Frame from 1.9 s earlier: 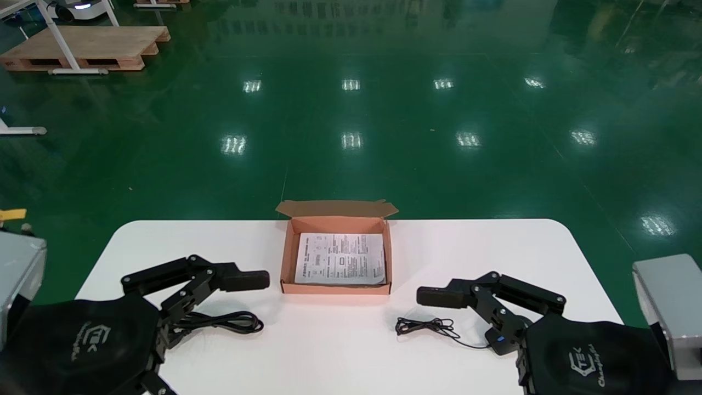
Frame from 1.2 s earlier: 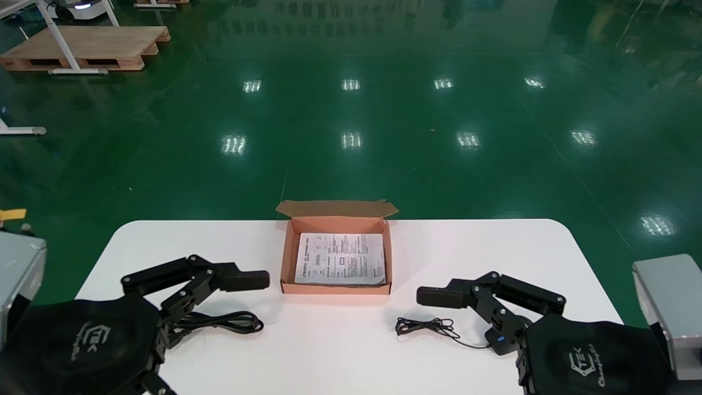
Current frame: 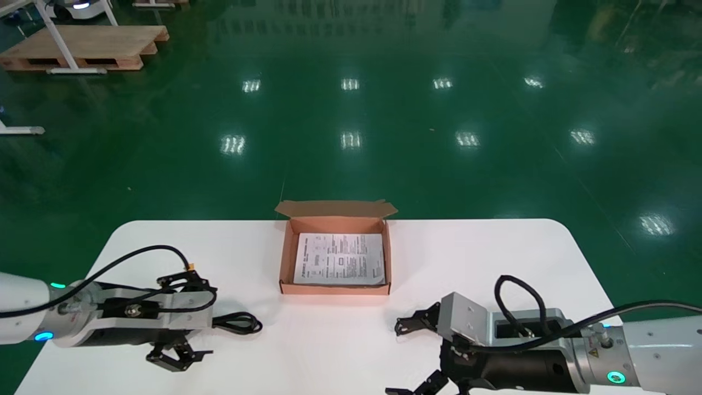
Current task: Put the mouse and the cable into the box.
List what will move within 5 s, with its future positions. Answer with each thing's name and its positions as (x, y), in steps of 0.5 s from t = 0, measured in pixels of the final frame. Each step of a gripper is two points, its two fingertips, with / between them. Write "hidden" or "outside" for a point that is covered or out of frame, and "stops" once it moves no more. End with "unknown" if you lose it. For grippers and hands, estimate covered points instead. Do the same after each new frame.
black coiled power cable: (215, 323) (215, 323) (215, 323) (215, 323) (215, 323) (215, 323) (215, 323) (215, 323) (215, 321) (216, 318) (263, 281)
black wired mouse: (509, 337) (509, 337) (509, 337) (509, 337) (509, 337) (509, 337) (509, 337) (509, 337) (509, 337) (509, 337) (499, 249)
robot's left gripper: (199, 357)/(208, 307) (203, 345)/(209, 299) (208, 343)/(211, 301) (214, 341)/(216, 300) (212, 339)/(215, 298) (212, 339)/(215, 298) (212, 339)/(215, 298) (212, 338)/(215, 299) (215, 332)/(216, 304) (216, 324)/(217, 313) (217, 319)/(217, 314)
robot's right gripper: (393, 387)/(402, 330) (386, 374)/(397, 320) (381, 382)/(393, 328) (381, 389)/(392, 335) (396, 364)/(407, 318) (415, 344)/(424, 305) (419, 347)/(428, 308) (419, 346)/(426, 309) (418, 341)/(423, 314) (418, 333)/(420, 322) (419, 326)/(420, 322)

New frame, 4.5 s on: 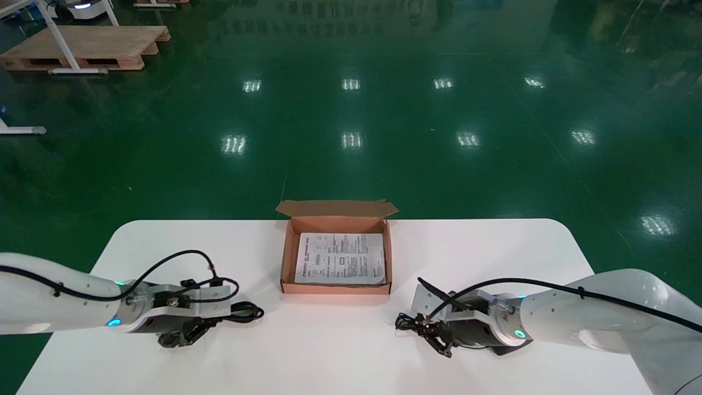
black coiled power cable: (216, 318) (263, 281) (311, 245) (345, 215) (336, 222) (341, 238) (336, 236) (325, 236) (312, 245) (311, 254) (314, 263)
black wired mouse: (509, 337) (499, 249) (489, 161) (486, 123) (498, 201) (513, 195) (545, 184) (488, 192) (522, 183) (450, 159) (454, 166)
robot's left gripper: (216, 324)/(217, 313) (217, 319)/(217, 314) (252, 249)/(252, 245) (335, 220)/(334, 215) (339, 222)/(339, 218) (341, 231)/(341, 227) (334, 234)/(335, 230) (334, 236)/(335, 228) (332, 242)/(335, 222) (317, 242)/(320, 211) (286, 244)/(286, 208)
robot's right gripper: (418, 333)/(420, 322) (419, 326)/(420, 322) (454, 222)/(456, 219) (501, 103)/(503, 100) (499, 107)/(502, 104) stops

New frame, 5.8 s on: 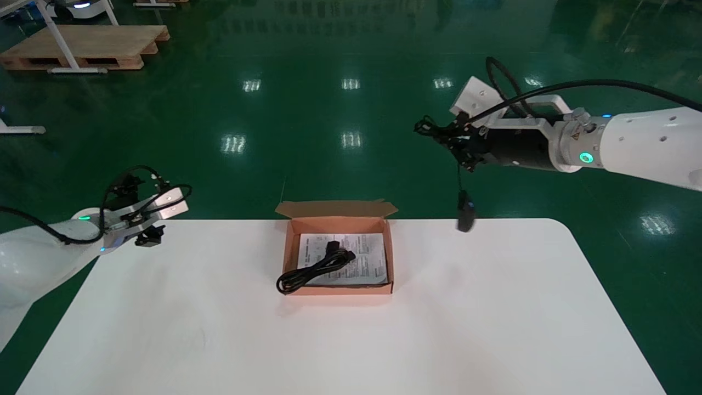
black wired mouse: (465, 211) (409, 251) (353, 291) (349, 262) (358, 271) (364, 269) stops
robot's left gripper: (179, 220)/(166, 185) (169, 223)/(157, 188) (169, 223)/(157, 188) (169, 223)/(157, 188) (169, 223)/(157, 188) (169, 223)/(157, 189) (169, 224)/(157, 189) (169, 223)/(157, 189) (170, 224)/(158, 189) (211, 246)/(193, 214) (257, 252)/(233, 223)
robot's right gripper: (435, 138)/(437, 134) (338, 179)/(339, 176) (332, 207)/(333, 204) (331, 196)/(332, 192) (338, 211)/(339, 207) (347, 212)/(348, 208) (347, 214)/(348, 208) (345, 225)/(351, 207) (347, 253)/(363, 220) (359, 277)/(380, 233) (384, 318)/(402, 257)

